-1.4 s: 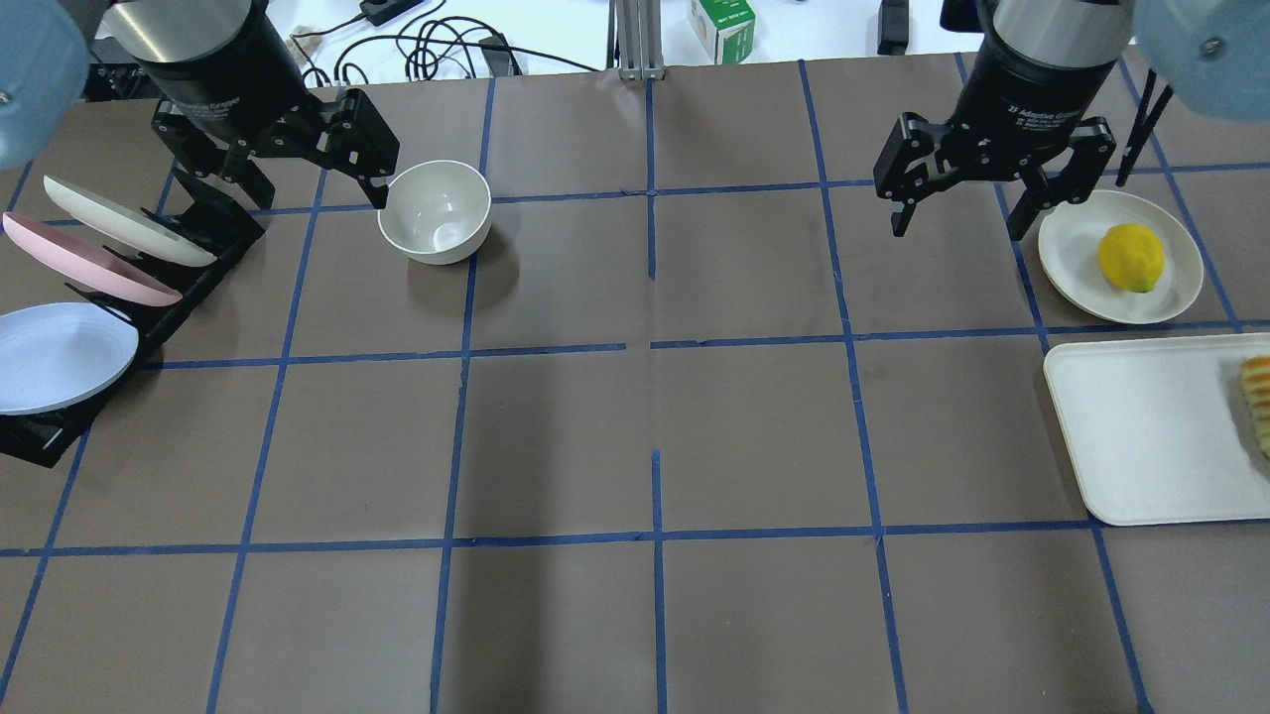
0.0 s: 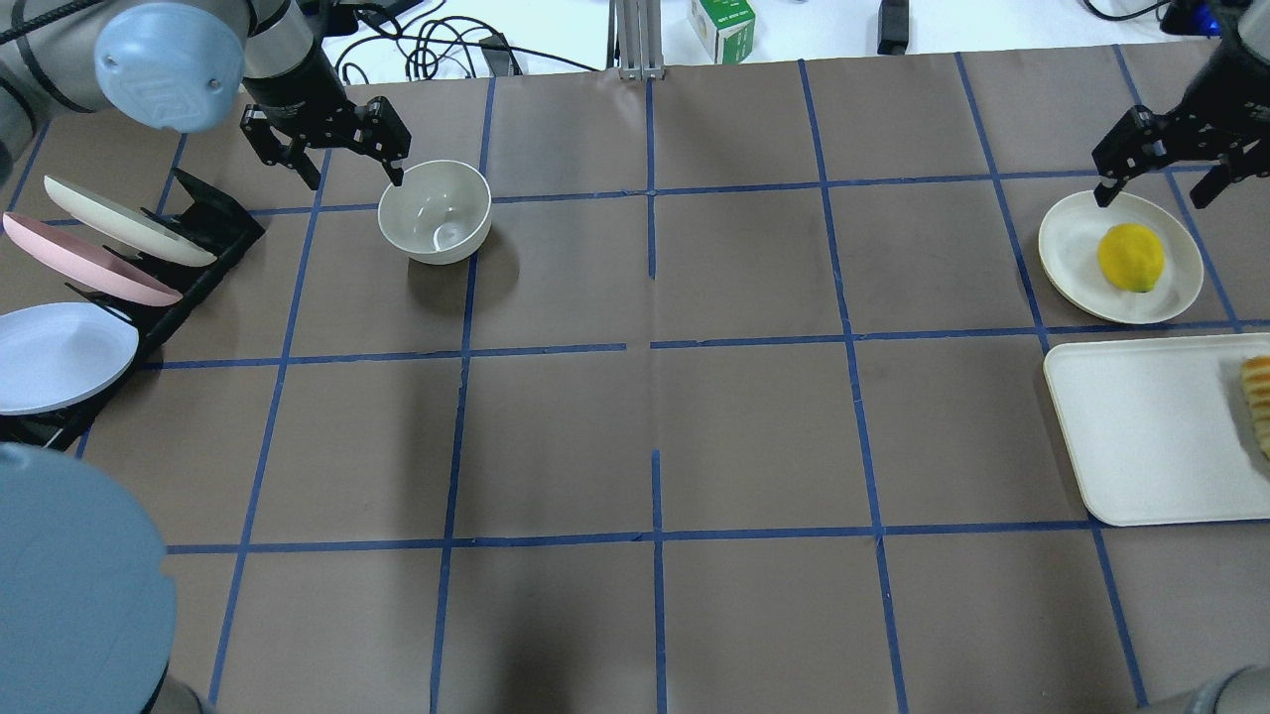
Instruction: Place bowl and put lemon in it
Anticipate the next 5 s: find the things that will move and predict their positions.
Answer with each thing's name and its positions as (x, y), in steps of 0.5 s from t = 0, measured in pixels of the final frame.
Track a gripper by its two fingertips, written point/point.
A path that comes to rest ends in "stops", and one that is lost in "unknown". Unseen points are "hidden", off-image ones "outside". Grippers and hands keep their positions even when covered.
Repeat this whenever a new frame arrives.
white bowl: (435, 212) (435, 212) (435, 212) (435, 215) (466, 212) (555, 233) (645, 294) (649, 316) stops
yellow lemon: (1131, 258) (1131, 258) (1132, 257) (1144, 251) (1177, 232) (1167, 206) (1045, 199) (912, 213) (794, 235) (682, 272) (647, 310)
robot's left gripper: (323, 186)/(397, 182) (339, 201)/(399, 200) (365, 217)/(417, 215) (389, 230)/(403, 229) (401, 217)/(401, 217) (515, 254)/(515, 254) (592, 313)/(592, 313) (591, 319)/(598, 318) (472, 256)/(540, 253) (317, 212)/(411, 212) (300, 247)/(397, 247)
robot's right gripper: (1103, 202)/(1193, 204) (1122, 235)/(1198, 227) (1110, 266)/(1181, 255) (1108, 278)/(1158, 271) (1141, 249)/(1190, 242) (1139, 222)/(1199, 216) (1000, 219)/(1061, 212) (878, 229)/(936, 228) (758, 242)/(810, 243) (659, 279)/(706, 283) (625, 316)/(670, 319)

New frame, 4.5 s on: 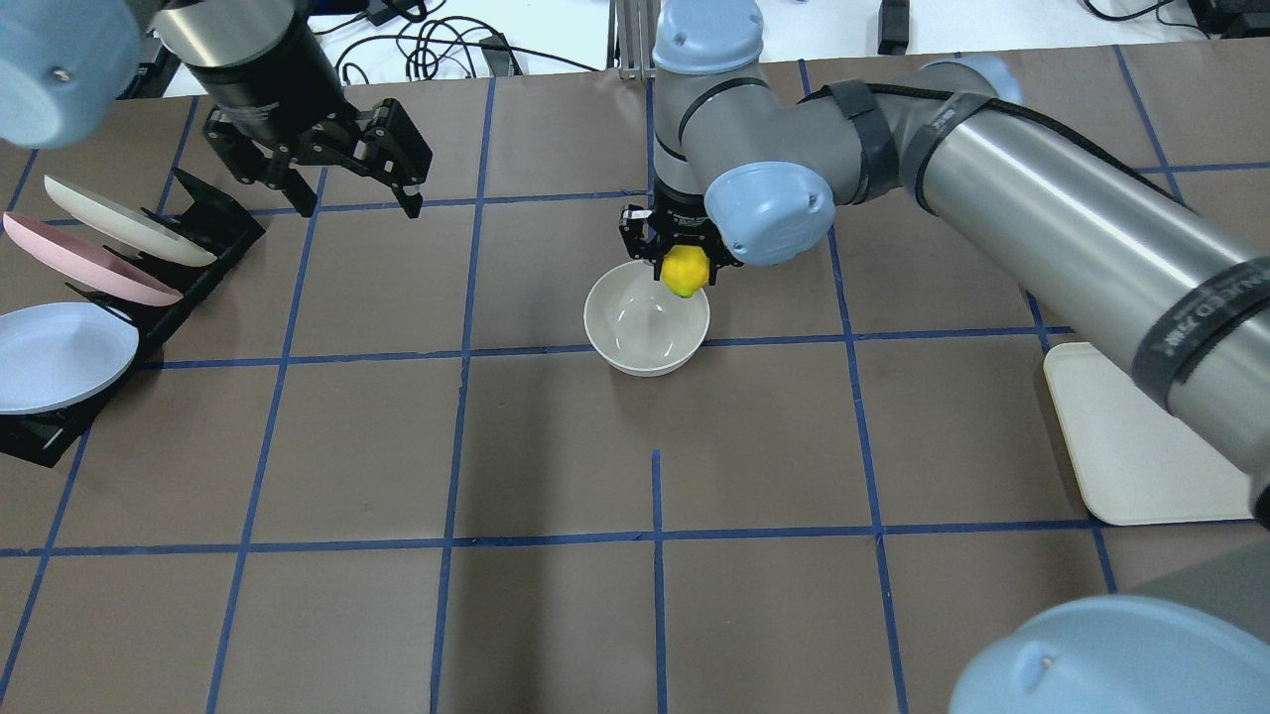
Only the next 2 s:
yellow lemon: (685, 270) (647, 309) (649, 333) stops
robot's left gripper: (321, 212)/(414, 212) (301, 248)/(397, 248) (282, 228)/(381, 229) stops
robot's right gripper: (662, 276)/(710, 280) (625, 314)/(670, 318) (630, 338)/(675, 341) (621, 315)/(692, 321) (678, 240)/(762, 248)

